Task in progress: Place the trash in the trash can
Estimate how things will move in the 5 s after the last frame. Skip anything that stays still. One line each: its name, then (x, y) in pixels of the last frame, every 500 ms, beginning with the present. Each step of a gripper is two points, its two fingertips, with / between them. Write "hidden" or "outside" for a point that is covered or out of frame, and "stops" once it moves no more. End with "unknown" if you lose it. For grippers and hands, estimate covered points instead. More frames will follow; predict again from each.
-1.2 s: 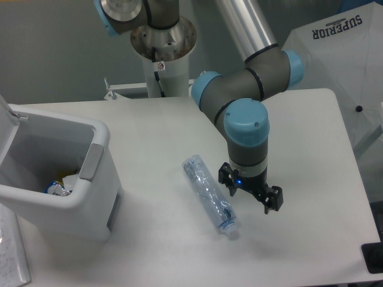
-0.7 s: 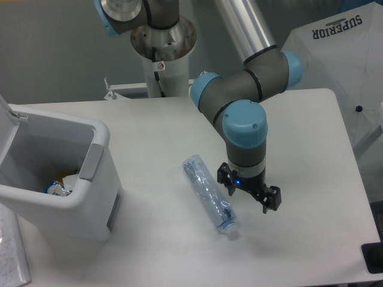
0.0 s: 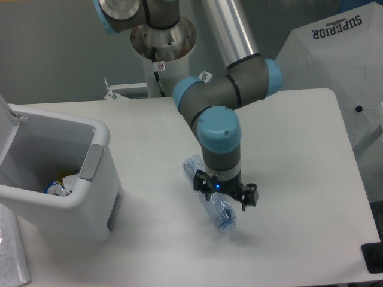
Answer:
clear plastic bottle: (210, 195) (210, 195) (210, 195) (210, 195) (210, 195) (212, 195) (217, 198) (215, 204) (196, 219) (147, 209) (99, 189)
gripper: (244, 207)/(211, 198) (241, 202)/(208, 197) (228, 207)/(198, 200) (227, 207)/(195, 208) (233, 208)/(201, 214) (234, 203)/(204, 209) (228, 208)/(213, 210) (228, 216)/(213, 218) (208, 231)/(190, 233) (157, 233)/(134, 228) (87, 194)/(61, 180)

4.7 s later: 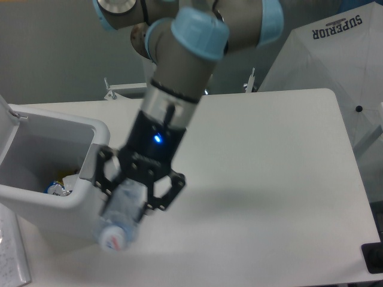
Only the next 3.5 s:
clear plastic bottle: (127, 202) (85, 183) (43, 164) (28, 162) (51, 175) (72, 178) stops
gripper: (130, 226)/(106, 217) (73, 185)/(46, 169) (15, 175)/outside (20, 178)/outside (50, 179)/(9, 146) (149, 189)/(106, 162) (220, 205)/(180, 184) (263, 206)/(223, 195)

